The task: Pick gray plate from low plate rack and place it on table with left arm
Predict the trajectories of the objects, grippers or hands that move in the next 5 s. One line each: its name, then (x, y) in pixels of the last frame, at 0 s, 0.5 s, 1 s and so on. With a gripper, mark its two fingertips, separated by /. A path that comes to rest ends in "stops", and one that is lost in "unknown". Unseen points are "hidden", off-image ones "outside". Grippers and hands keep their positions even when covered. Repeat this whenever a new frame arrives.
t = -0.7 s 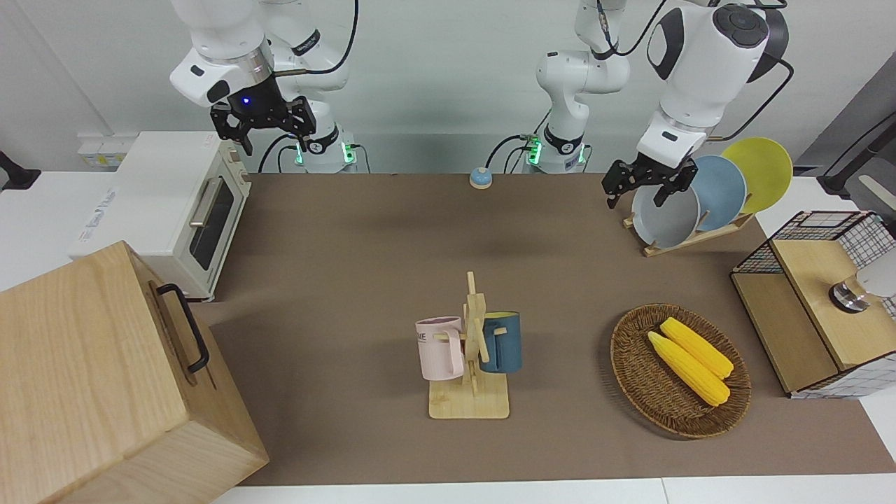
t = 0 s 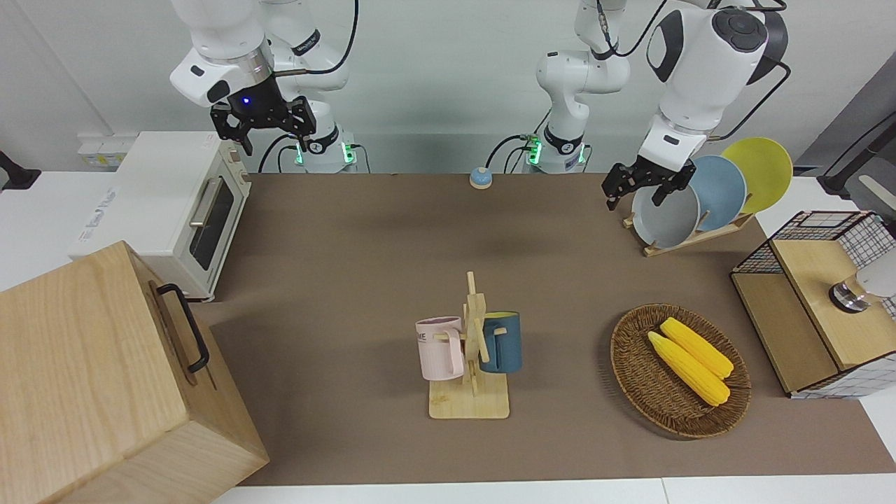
gray plate: (665, 214) (665, 214) (665, 214) (665, 214) (665, 214) (665, 214) (672, 209) (671, 202) (637, 202) (587, 214) (566, 232)
right gripper: (610, 211)/(657, 207) (621, 212)/(667, 205) (633, 207)/(674, 201) (647, 198)/(679, 196) (660, 190)/(685, 190) (667, 188)/(677, 189) (673, 183)/(680, 185) (672, 176)/(679, 179) (647, 174)/(654, 180) (607, 189)/(612, 198) (589, 207)/(592, 216)

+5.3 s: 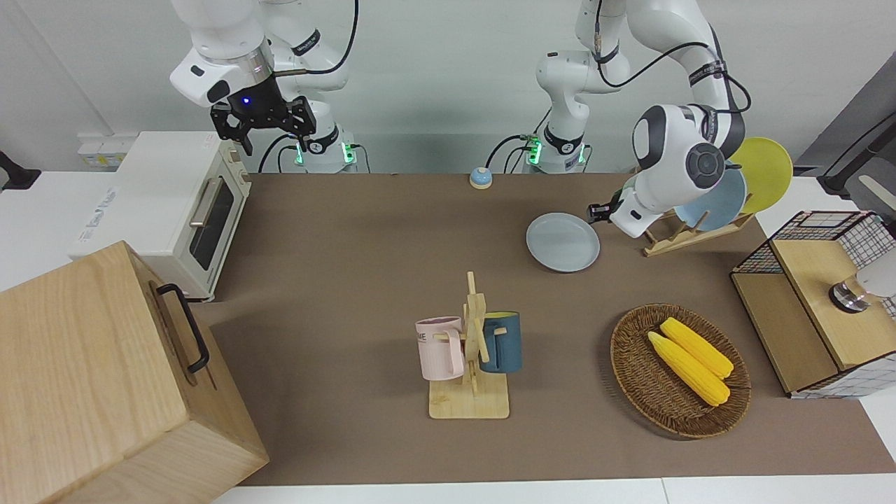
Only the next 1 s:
right gripper: (589, 214)/(591, 223) (605, 216)/(612, 225) (630, 217)/(673, 213)

